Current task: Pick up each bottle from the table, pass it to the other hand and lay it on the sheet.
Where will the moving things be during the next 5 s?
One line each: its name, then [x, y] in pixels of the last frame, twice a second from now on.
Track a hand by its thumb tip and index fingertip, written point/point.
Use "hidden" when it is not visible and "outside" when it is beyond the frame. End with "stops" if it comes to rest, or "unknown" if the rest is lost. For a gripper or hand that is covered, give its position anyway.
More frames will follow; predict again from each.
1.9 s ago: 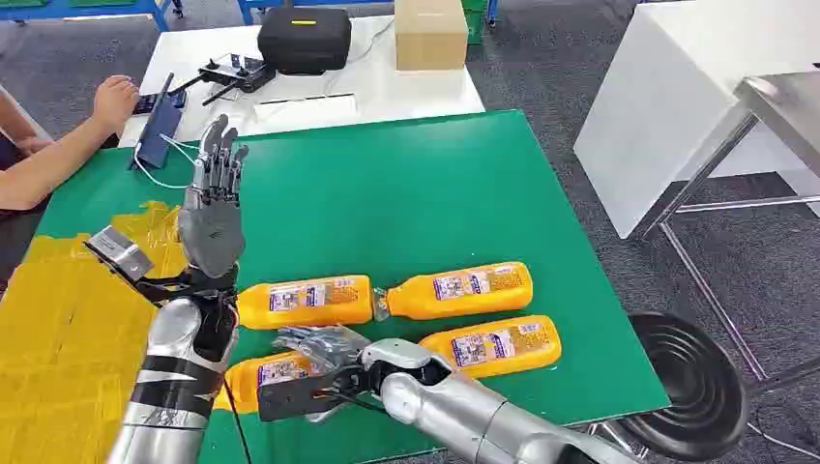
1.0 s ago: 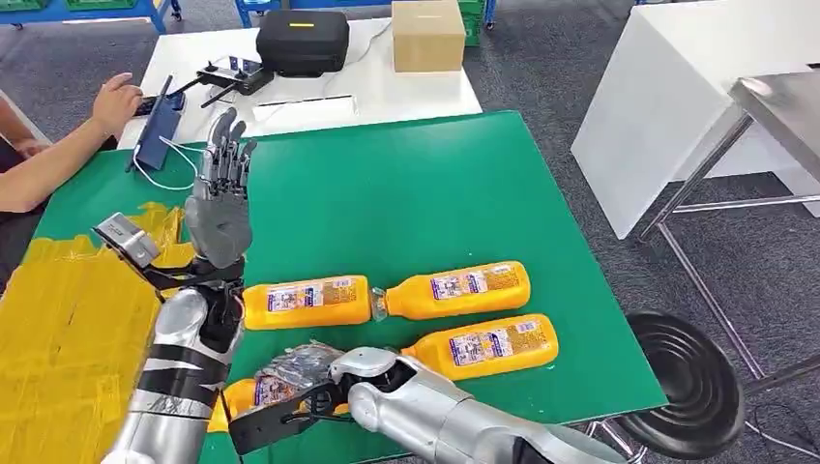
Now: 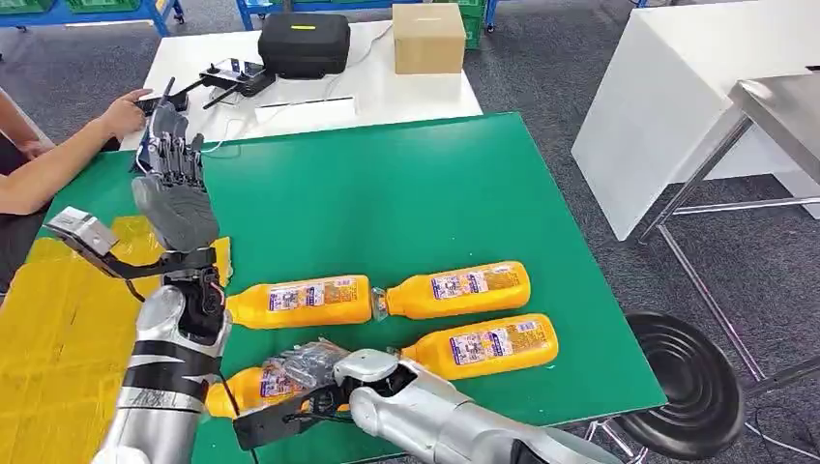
orange detergent bottle: [281, 383] [287, 391] [291, 381] [301, 342] [311, 316] [321, 289] [316, 276] [288, 285] [263, 301] [249, 313] [252, 318]
left robot hand: [156, 118]/[168, 101] [154, 118]/[164, 103] [143, 121]/[152, 105] [49, 167]/[41, 141] [79, 194]/[76, 165] [109, 222]/[112, 189] [156, 261]/[163, 210] [216, 306]/[226, 224] [220, 312]/[239, 233] [218, 310]/[241, 249] [210, 301]/[231, 267]
right robot hand: [295, 415]/[265, 364] [307, 414]/[278, 364] [318, 404]/[292, 359] [328, 373]/[299, 323] [327, 356]/[315, 294] [325, 338]/[331, 265] [321, 327]/[329, 251] [311, 329]/[299, 260] [289, 344]/[271, 274] [277, 356]/[254, 286] [279, 362]/[255, 294]

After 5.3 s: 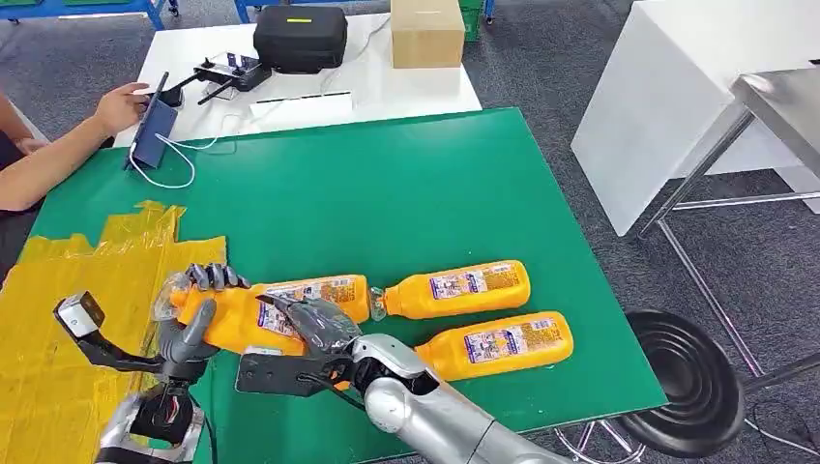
orange detergent bottle: [252, 320] [239, 310] [171, 262] [109, 245] [96, 244] [158, 264] [157, 276] [135, 287] [129, 291] [137, 272] [138, 274]
orange detergent bottle: [290, 301] [289, 296] [286, 277] [287, 282] [286, 280] [286, 278] [286, 279] stops
left robot hand: [210, 301]/[231, 270] [198, 287]/[215, 264] [121, 238]/[129, 229] [86, 245]/[88, 220] [160, 283]/[163, 218] [218, 280]/[223, 224] [221, 285]/[224, 234] [205, 292]/[205, 247] [219, 285]/[213, 228] [224, 273]/[213, 215] [180, 240]/[177, 196]
right robot hand: [279, 365]/[256, 297] [282, 359]/[264, 285] [304, 325]/[306, 249] [301, 311]/[306, 245] [292, 303]/[295, 234] [283, 308]/[288, 239] [282, 315]/[286, 246] [284, 323]/[288, 253] [252, 331]/[256, 259] [265, 336]/[269, 265] [325, 345]/[333, 267]
human hand on the right: [145, 106]/[149, 85] [145, 106]/[147, 85] [145, 106]/[148, 85] [145, 106]/[149, 85] [146, 106]/[149, 85] [145, 106]/[148, 85] [145, 106]/[147, 86] [145, 106]/[147, 85] [145, 105]/[146, 83] [142, 104]/[143, 81] [107, 121]/[109, 102]

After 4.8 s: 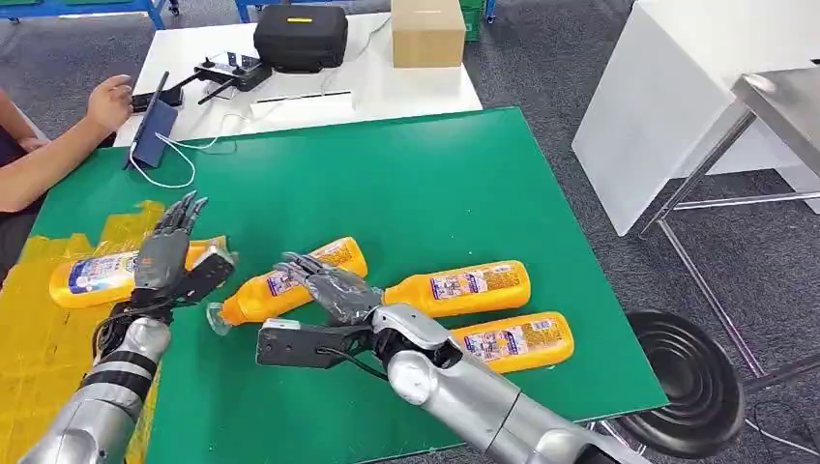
orange detergent bottle: [137, 273] [138, 274] [138, 273] [60, 198] [71, 165] [85, 156] stops
orange detergent bottle: [491, 346] [493, 347] [491, 347] [491, 347] [491, 347] [491, 347] [489, 350] [487, 353] [472, 340] [449, 309] [452, 278]
left robot hand: [219, 254]/[208, 199] [120, 220]/[131, 191] [100, 254]/[101, 229] [170, 290]/[158, 240] [192, 292]/[173, 238] [195, 285]/[176, 231] [195, 278]/[178, 225] [197, 273]/[181, 222] [186, 276]/[171, 224] [176, 290]/[168, 233] [193, 305]/[192, 243]
right robot hand: [272, 338]/[274, 265] [405, 355]/[422, 269] [442, 372]/[446, 279] [519, 393]/[518, 307] [539, 393]/[542, 312] [528, 387]/[534, 311] [511, 384]/[516, 312] [510, 385]/[513, 318] [499, 371]/[502, 312] [477, 347]/[483, 286] [480, 331]/[493, 261]
human hand on the right: [132, 101]/[131, 77] [70, 150]/[76, 140] [92, 258]/[108, 270] [47, 192]/[72, 204] [67, 173]/[100, 182] [52, 127]/[74, 122] [68, 92]/[72, 71] [136, 103]/[132, 79] [138, 104]/[135, 79] stops
human hand on the left: [46, 146]/[42, 160] [58, 154]/[54, 172] [64, 154]/[55, 176] [63, 153]/[56, 173] [62, 153]/[55, 175] [60, 153]/[53, 174] [57, 151]/[51, 171] stops

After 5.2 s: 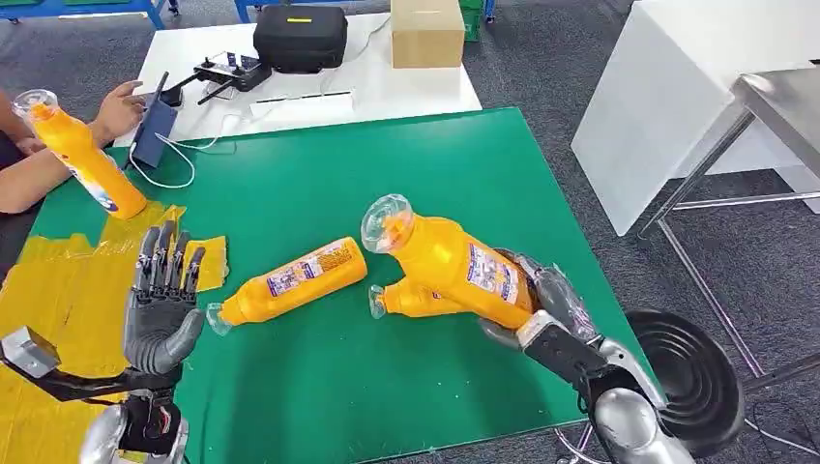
orange detergent bottle: [454, 265] [364, 275] [274, 285] [261, 290] [248, 296] [222, 294] [210, 280] [189, 263] [155, 247] [187, 287] [199, 263]
orange detergent bottle: [291, 282] [291, 282] [291, 282] [291, 282] [291, 282] [291, 282] [293, 282] [294, 282] [292, 282] [300, 297] [301, 299]
left robot hand: [200, 311]/[202, 247] [226, 315]/[234, 238] [252, 319]/[266, 228] [256, 314]/[269, 233] [255, 311]/[272, 257] [231, 311]/[255, 268] [234, 290]/[232, 248] [226, 274]/[213, 224] [196, 272]/[197, 206] [227, 300]/[224, 253] [234, 287]/[228, 233]
right robot hand: [482, 324]/[497, 251] [411, 326]/[409, 256] [341, 327]/[322, 260] [324, 337]/[309, 270] [309, 344]/[294, 278] [285, 342]/[274, 277] [293, 329]/[296, 250] [331, 310]/[336, 235] [373, 294]/[368, 241] [438, 304]/[434, 241] [466, 305]/[466, 241]

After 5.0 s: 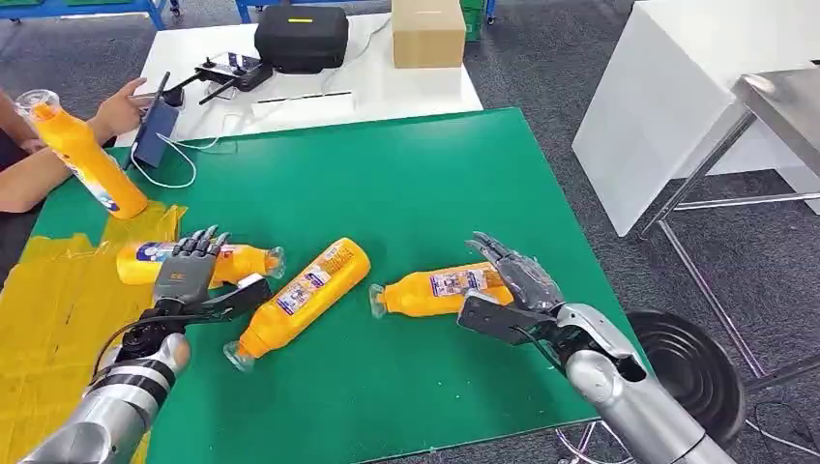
orange detergent bottle: [199, 263] [196, 273] [200, 276] [201, 279] [107, 250] [42, 214] [59, 188] [72, 183] stops
orange detergent bottle: [455, 288] [455, 288] [453, 288] [454, 288] [463, 295] [472, 300] [478, 300] [480, 299] [482, 284] [473, 238] [391, 254]
left robot hand: [234, 287]/[228, 233] [246, 286]/[240, 236] [245, 314]/[241, 237] [176, 298]/[207, 210] [136, 265]/[200, 185] [118, 246]/[200, 174] [115, 251]/[196, 179] [111, 252]/[193, 181] [108, 253]/[186, 185] [101, 260]/[162, 199] [147, 261]/[184, 194]
right robot hand: [466, 305]/[466, 241] [464, 306]/[465, 247] [450, 292]/[453, 234] [446, 307]/[434, 243] [468, 322]/[438, 262] [495, 329]/[454, 272] [513, 326]/[472, 267] [517, 323]/[480, 267] [515, 309]/[490, 256] [493, 277]/[489, 216] [419, 297]/[408, 230]
human hand on the right: [150, 100]/[146, 78] [120, 92]/[105, 64] [66, 204]/[67, 206] [121, 246]/[136, 258] [87, 252]/[109, 270] [59, 243]/[87, 263] [75, 223]/[108, 240] [63, 200]/[82, 204] [52, 155]/[41, 138] [148, 108]/[155, 93] [147, 106]/[151, 89]
human hand on the left: [55, 150]/[49, 168] [55, 150]/[49, 168] [61, 154]/[53, 174] [63, 154]/[56, 174] [66, 155]/[59, 175] [69, 156]/[63, 176] [72, 156]/[65, 177] [73, 156]/[65, 177] outside outside outside

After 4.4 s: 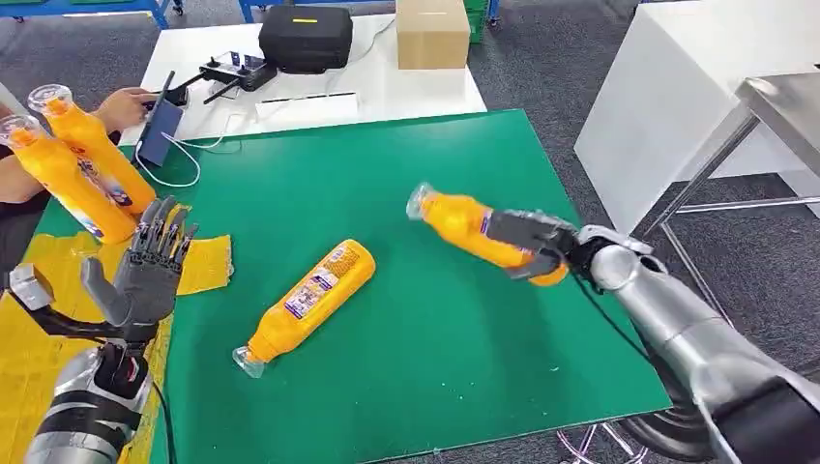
orange detergent bottle: [489, 235] [408, 251] [326, 268] [287, 275] [277, 276] [268, 266] [260, 256] [236, 253] [202, 253] [187, 249] [198, 239]
left robot hand: [92, 260]/[158, 200] [138, 261]/[180, 195] [184, 262]/[202, 190] [221, 273]/[235, 198] [251, 291]/[274, 213] [245, 278]/[267, 215] [239, 265]/[260, 218] [238, 257]/[253, 216] [240, 253]/[246, 211] [240, 242]/[231, 196] [237, 223]/[204, 166]
right robot hand: [507, 273]/[505, 213] [434, 293]/[424, 227] [360, 313]/[344, 242] [326, 320]/[305, 246] [318, 320]/[295, 244] [322, 315]/[301, 236] [326, 309]/[307, 229] [335, 305]/[316, 226] [346, 303]/[327, 227] [354, 300]/[335, 226] [359, 297]/[340, 222]
human hand on the right: [149, 109]/[156, 94] [147, 106]/[152, 90] [145, 104]/[148, 86] [145, 103]/[146, 84] [146, 103]/[145, 82] [146, 102]/[144, 81] [146, 101]/[144, 81] [146, 102]/[144, 81] [146, 102]/[144, 82] [146, 103]/[145, 82] outside

